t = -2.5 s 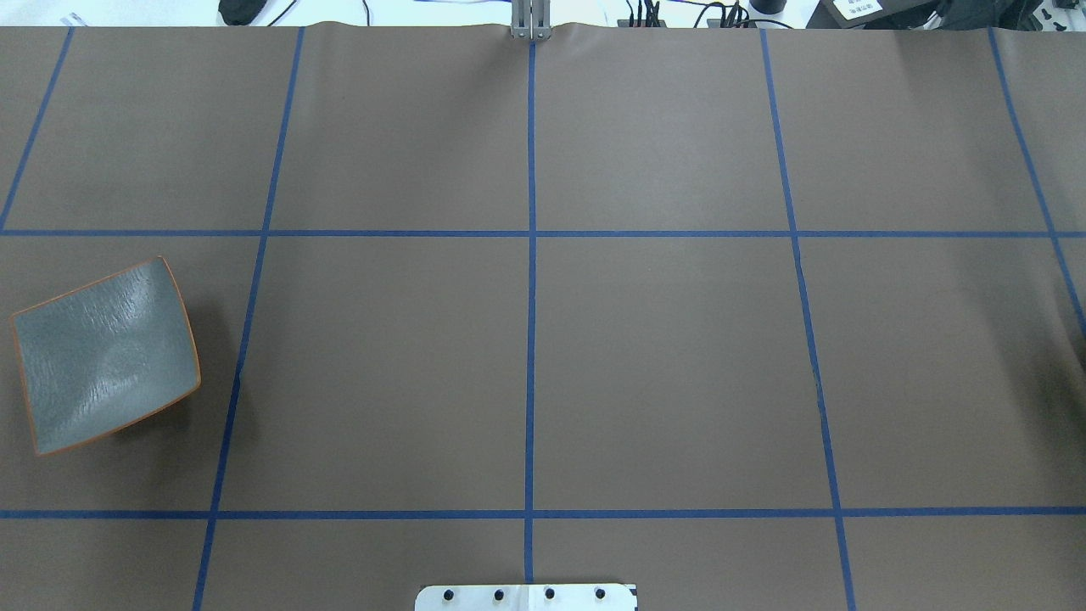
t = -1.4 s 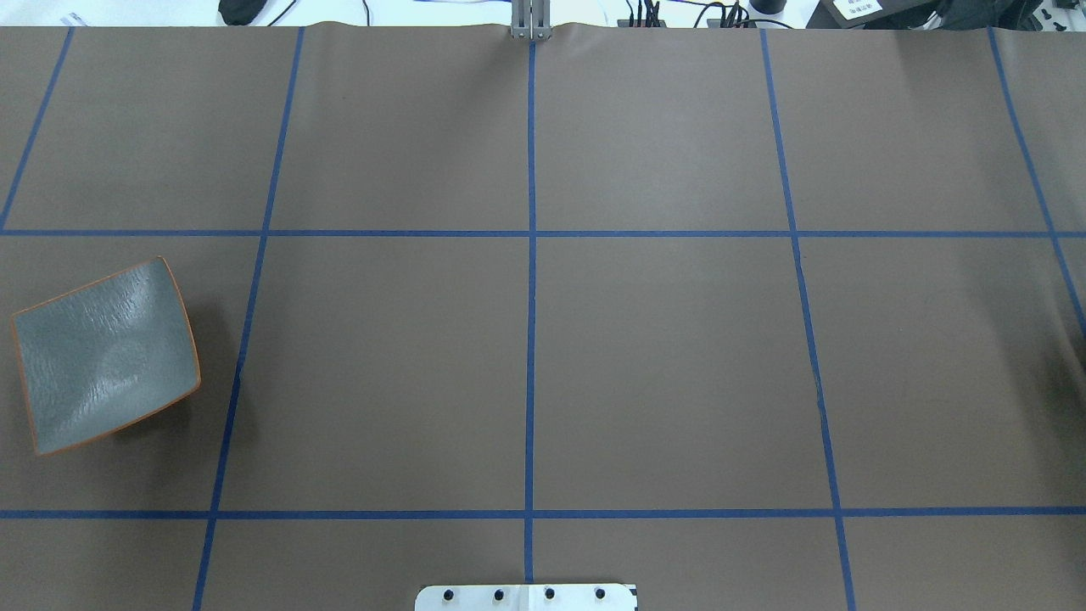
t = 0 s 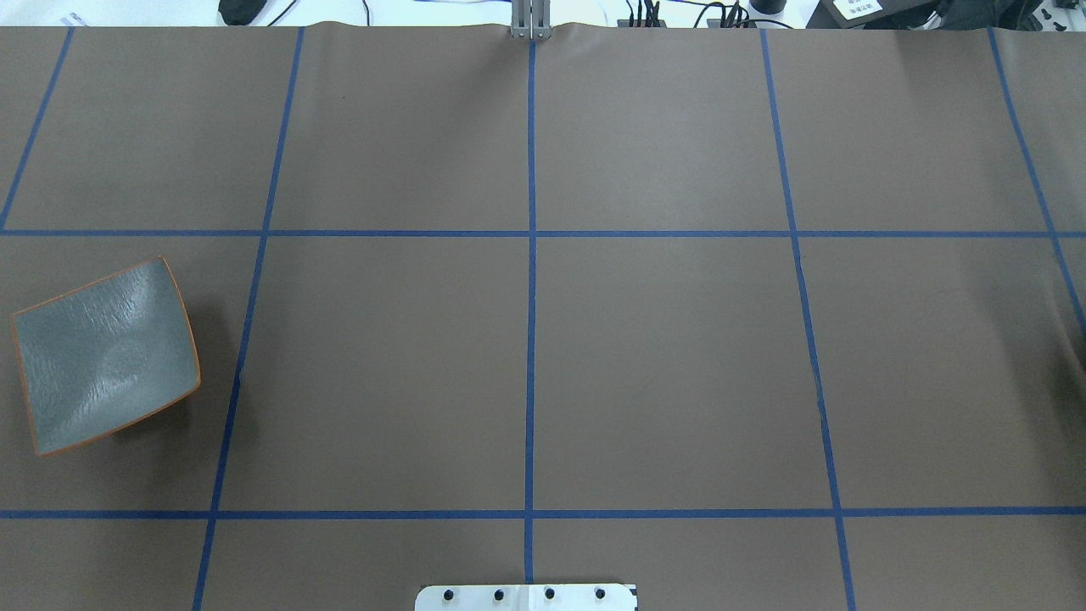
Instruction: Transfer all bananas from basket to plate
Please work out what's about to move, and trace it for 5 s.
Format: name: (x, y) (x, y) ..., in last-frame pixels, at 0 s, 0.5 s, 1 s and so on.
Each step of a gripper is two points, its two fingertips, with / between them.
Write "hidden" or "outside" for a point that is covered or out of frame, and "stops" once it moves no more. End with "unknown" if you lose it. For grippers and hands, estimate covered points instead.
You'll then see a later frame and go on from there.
bright yellow banana: hidden hidden hidden hidden hidden hidden (1071, 258) (991, 250) (881, 240) (772, 229) (723, 258)
robot's left gripper: outside outside outside outside outside outside outside outside (81, 153)/(141, 139) (300, 159)/(350, 115) (478, 234)/(536, 192)
robot's right gripper: outside outside outside outside outside outside (1072, 219)/outside (931, 179)/(953, 180) (812, 167)/(834, 173) (764, 154)/(786, 165) (714, 181)/(737, 191)

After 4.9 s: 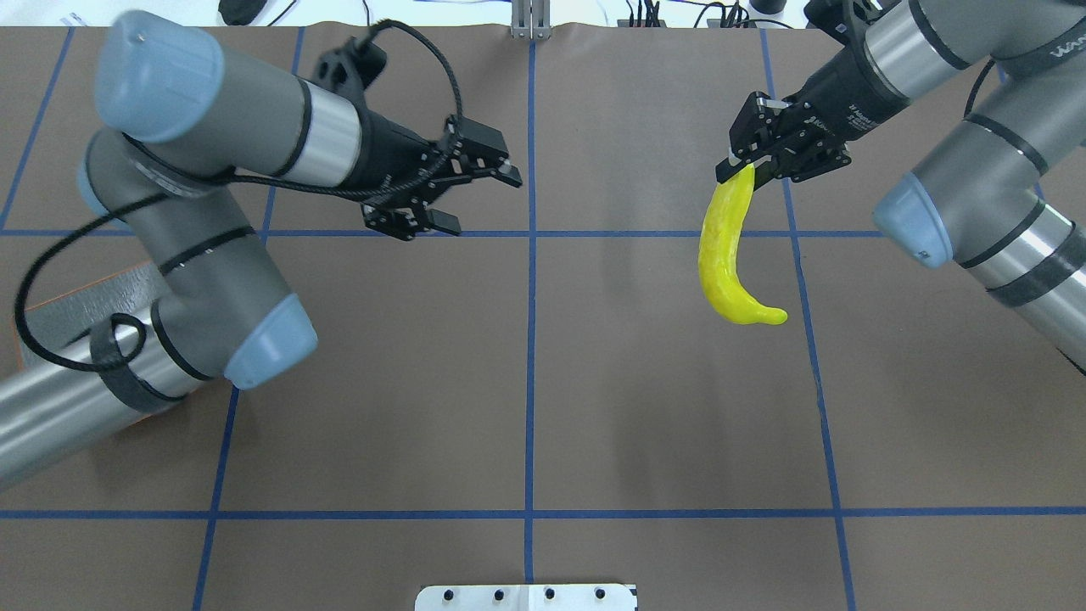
bright yellow banana: (728, 255) (702, 272) (685, 278) (675, 275) (672, 273) (672, 273) (672, 273) (671, 273) (668, 270) (663, 266) (530, 252)
robot's left gripper: (453, 219)/(509, 176) (551, 270)/(612, 227) (590, 274)/(652, 230) (604, 282)/(667, 239) (615, 298)/(679, 257) (630, 308)/(694, 269) (641, 306)/(695, 273) (654, 301)/(686, 281) (654, 300)/(682, 283) (650, 300)/(677, 283) (552, 271)/(575, 254)
robot's right gripper: (723, 176)/(745, 186) (695, 196)/(718, 206) (677, 200)/(701, 210) (668, 197)/(691, 207) (664, 194)/(688, 205) (663, 195)/(687, 205) (662, 196)/(686, 206) (662, 196)/(686, 207) (654, 185)/(705, 208) (654, 177)/(714, 205) (685, 140)/(744, 172)

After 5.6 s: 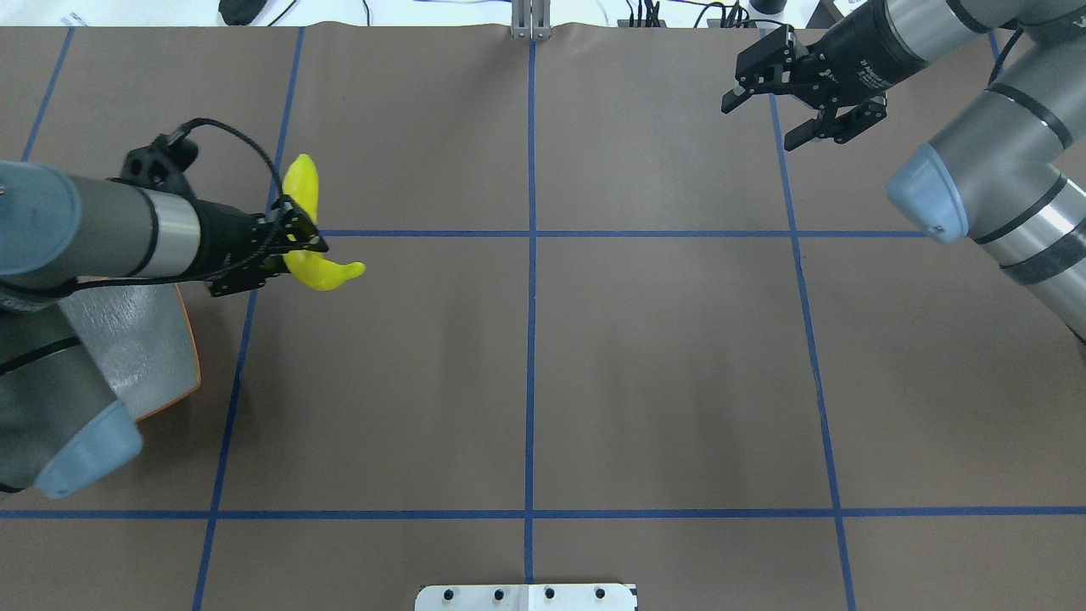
bright yellow banana: (310, 231) (175, 254) (139, 273) (118, 292) (112, 312) (113, 337) (112, 340) (124, 333) stops
robot's left gripper: (309, 263)/(330, 245) (169, 286)/(190, 267) (117, 306)/(140, 288) (107, 317)/(131, 301) (95, 340)/(120, 323) (78, 356)/(127, 323) (57, 318)/(116, 278) outside/(57, 196) outside/(58, 164) outside/(67, 153) (13, 167)/(81, 143)
robot's right gripper: (725, 109)/(783, 143) (737, 104)/(793, 137) (738, 106)/(795, 138) (738, 106)/(795, 137) (737, 106)/(794, 137) (738, 107)/(795, 138) (770, 103)/(827, 130) (873, 100)/(934, 110) (1048, 130)/outside outside outside

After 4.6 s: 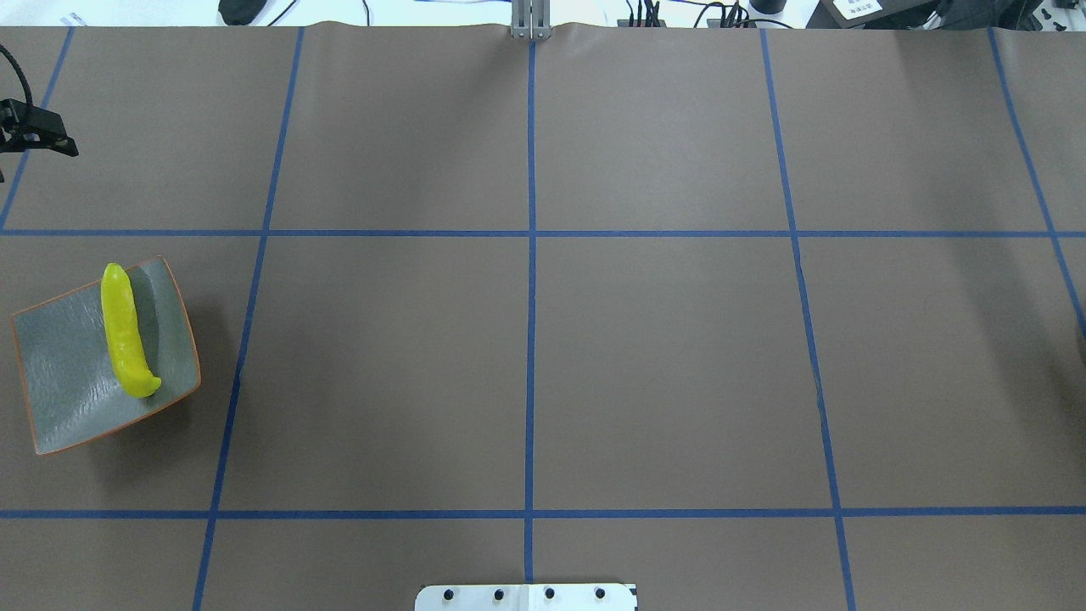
robot's left gripper: (3, 173)/(71, 150) (15, 166)/(83, 142) (23, 163)/(89, 137) (27, 163)/(93, 138) (31, 164)/(96, 138) stops

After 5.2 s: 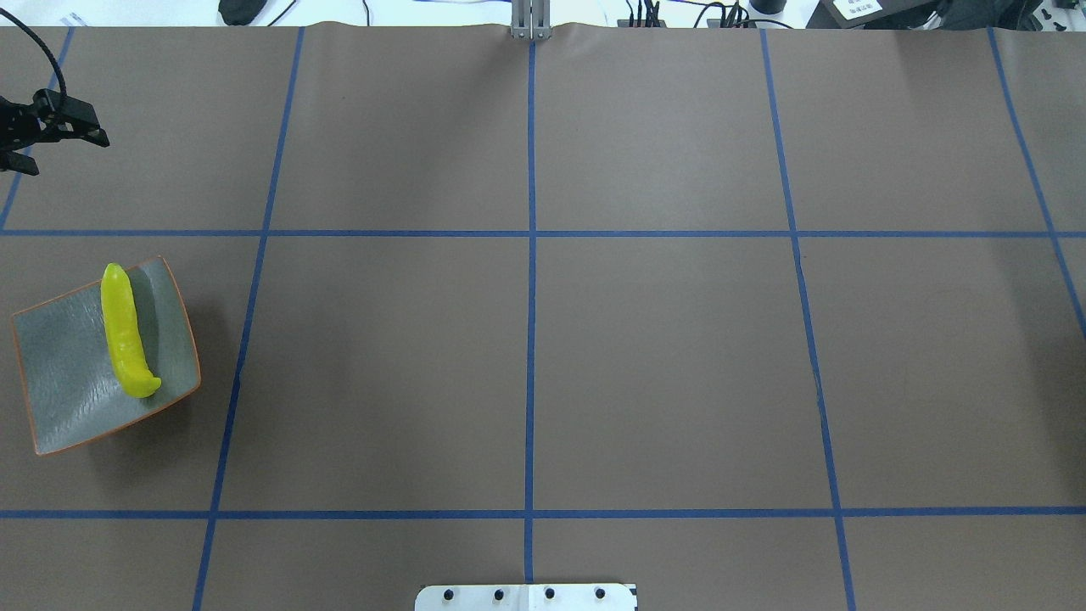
yellow banana with dark stem: hidden hidden hidden hidden (915, 146) (772, 177) (661, 222) (636, 247) stops
robot's left gripper: (37, 165)/(103, 140) (38, 166)/(104, 141) (48, 172)/(113, 146) (104, 156)/(167, 129) (202, 127)/(261, 101) (351, 156)/(408, 126) (446, 202)/(493, 151) (536, 246)/(578, 186) (571, 271)/(616, 211) (597, 280)/(644, 222) (606, 293)/(654, 237)
robot's right gripper: outside outside outside outside (920, 83)/(947, 87) (729, 107)/(756, 117) (644, 161)/(673, 174) (622, 181)/(652, 194) (618, 185)/(649, 198) stops

